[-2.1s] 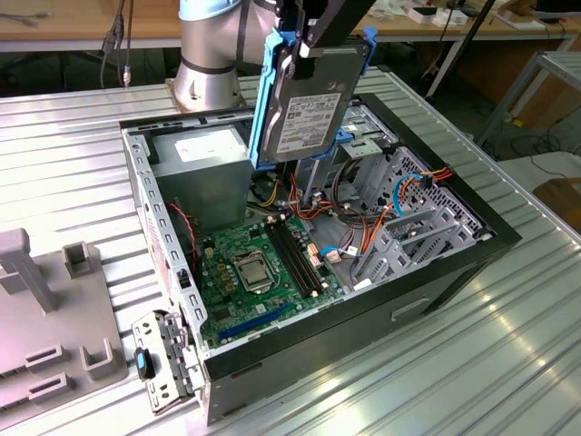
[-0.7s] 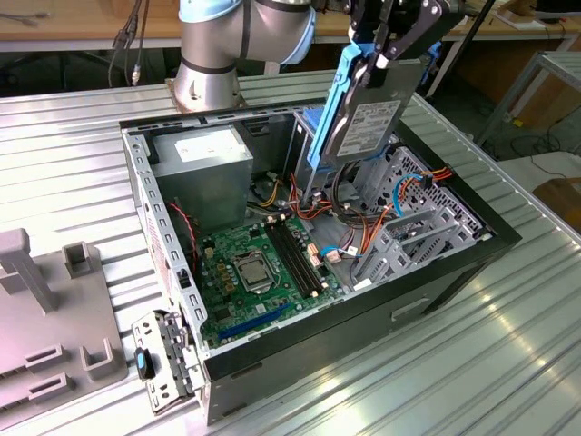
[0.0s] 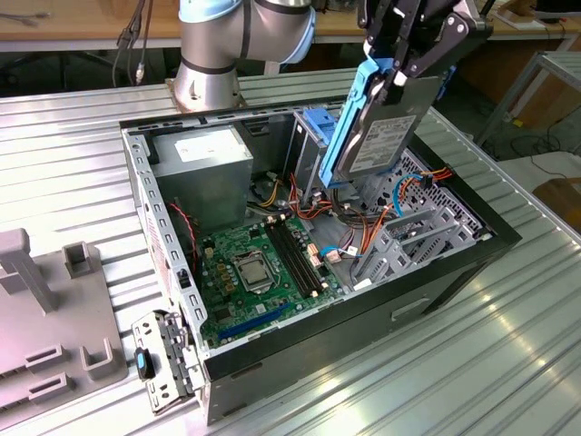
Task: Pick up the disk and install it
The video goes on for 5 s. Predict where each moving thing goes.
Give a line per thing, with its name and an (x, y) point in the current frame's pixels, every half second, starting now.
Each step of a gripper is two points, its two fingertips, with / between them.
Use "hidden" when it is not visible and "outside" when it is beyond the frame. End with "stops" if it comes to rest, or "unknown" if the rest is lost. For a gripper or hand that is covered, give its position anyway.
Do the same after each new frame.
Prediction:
hard disk in blue caddy: (383, 124) (394, 136) (407, 149) (415, 152) (425, 154) (441, 158) (446, 160) (448, 161) (450, 163) (451, 166) (452, 169)
gripper: (374, 84)/(390, 100) (385, 95)/(402, 112) (397, 108)/(415, 125) (406, 114)/(424, 132) (418, 116)/(436, 134) (433, 122)/(451, 140) (443, 125)/(462, 142) (445, 127)/(463, 144) (445, 127)/(463, 144) (447, 127)/(465, 144) (450, 130)/(468, 147)

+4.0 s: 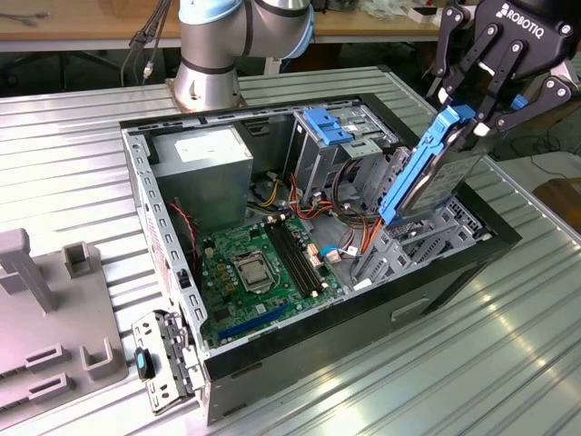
hard disk in blue caddy: (450, 163) (451, 166) (452, 169) (453, 172) (454, 176) (453, 179) (453, 182) (452, 183) (451, 185) stops
gripper: (445, 127)/(463, 144) (447, 127)/(465, 144) (450, 130)/(468, 147) (450, 138)/(468, 155) (450, 143)/(468, 159) (449, 147)/(466, 164) (449, 149)/(465, 166) (448, 151)/(465, 167) (448, 153)/(465, 169) (447, 154)/(463, 171) (445, 156)/(461, 173)

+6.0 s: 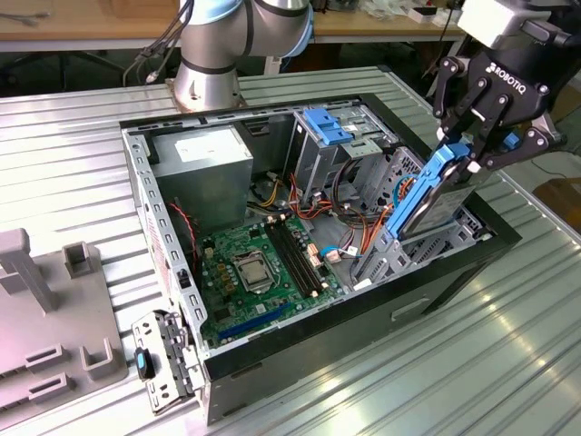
hard disk in blue caddy: (447, 192) (445, 194) (443, 196) (441, 199) (440, 201) (438, 204) (436, 207) (435, 208) (433, 210) (432, 212) (429, 216)
gripper: (443, 160)/(459, 176) (442, 162)/(458, 178) (440, 164)/(456, 181) (438, 167)/(454, 184) (436, 170)/(452, 186) (435, 173)/(450, 189) (433, 176)/(448, 192) (431, 178)/(446, 194) (429, 181)/(444, 197) (428, 183)/(442, 199) (425, 187)/(440, 203)

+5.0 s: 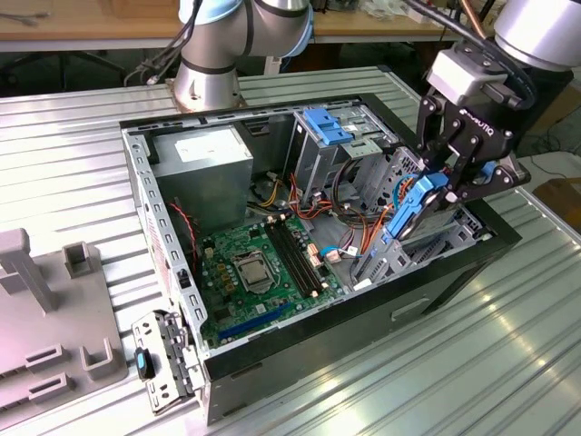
hard disk in blue caddy: (429, 216) (427, 219) (425, 222) (422, 225) (420, 228) (418, 232) (414, 236) (411, 240) (407, 244) (404, 248) (404, 248)
gripper: (425, 187)/(440, 203) (423, 191)/(437, 207) (420, 195)/(434, 211) (418, 198)/(432, 214) (416, 202)/(429, 218) (413, 205)/(426, 221) (411, 208)/(425, 224) (411, 208)/(424, 224) (410, 206)/(426, 226) (411, 208)/(425, 224) (418, 215)/(419, 217)

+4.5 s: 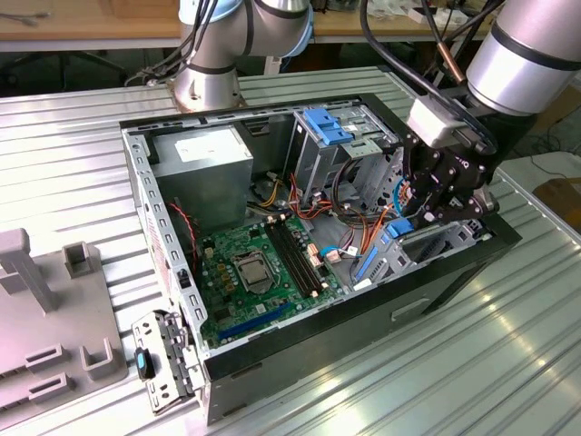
gripper: (411, 208)/(425, 224) (418, 215)/(419, 217) (426, 213)/(426, 214) (434, 211)/(434, 211) (441, 209)/(442, 209) (441, 209)/(442, 209) (442, 209)/(442, 209) (445, 207)/(446, 208) (448, 206)/(448, 207) (452, 201)/(452, 202) (458, 191)/(458, 191)

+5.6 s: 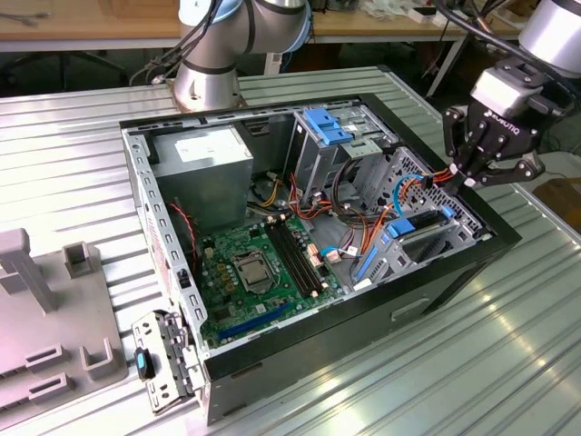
gripper: (456, 187)/(456, 187) (456, 184)/(457, 184) (457, 177)/(457, 178) (453, 168)/(453, 168) (451, 167)/(451, 167) stops

